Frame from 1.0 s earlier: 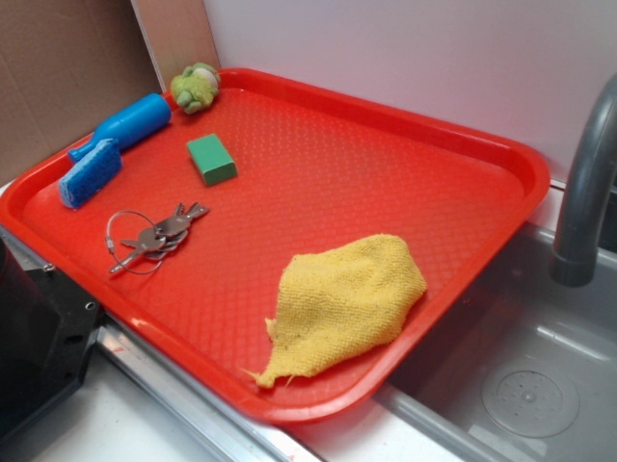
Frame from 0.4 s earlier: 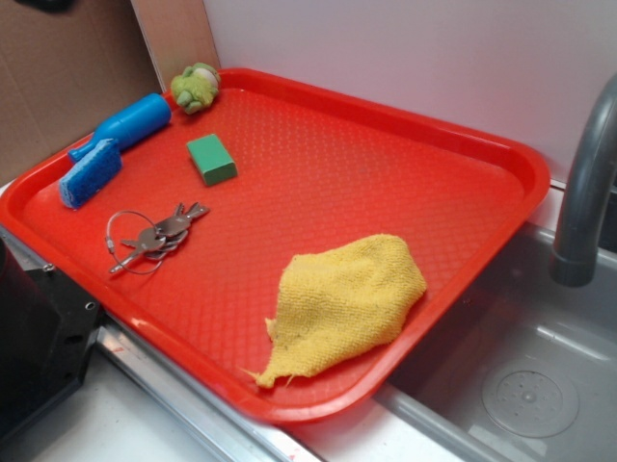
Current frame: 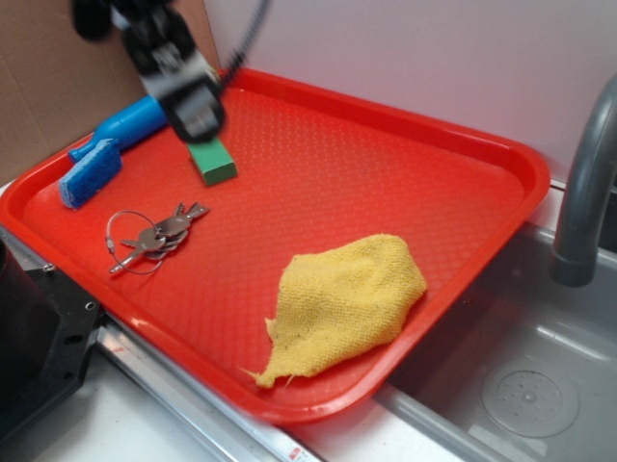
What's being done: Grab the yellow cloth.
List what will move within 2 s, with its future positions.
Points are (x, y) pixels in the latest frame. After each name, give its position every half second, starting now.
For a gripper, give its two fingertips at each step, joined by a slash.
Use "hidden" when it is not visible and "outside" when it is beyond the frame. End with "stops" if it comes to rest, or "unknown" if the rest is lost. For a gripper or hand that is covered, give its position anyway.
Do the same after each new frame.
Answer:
yellow cloth: (339, 304) (341, 306) (343, 308) (329, 295) (252, 198)
robot's right gripper: (190, 82)/(217, 135) (320, 200)/(333, 263) (360, 287)/(370, 348) (353, 294)/(361, 330) (263, 197)/(277, 214)

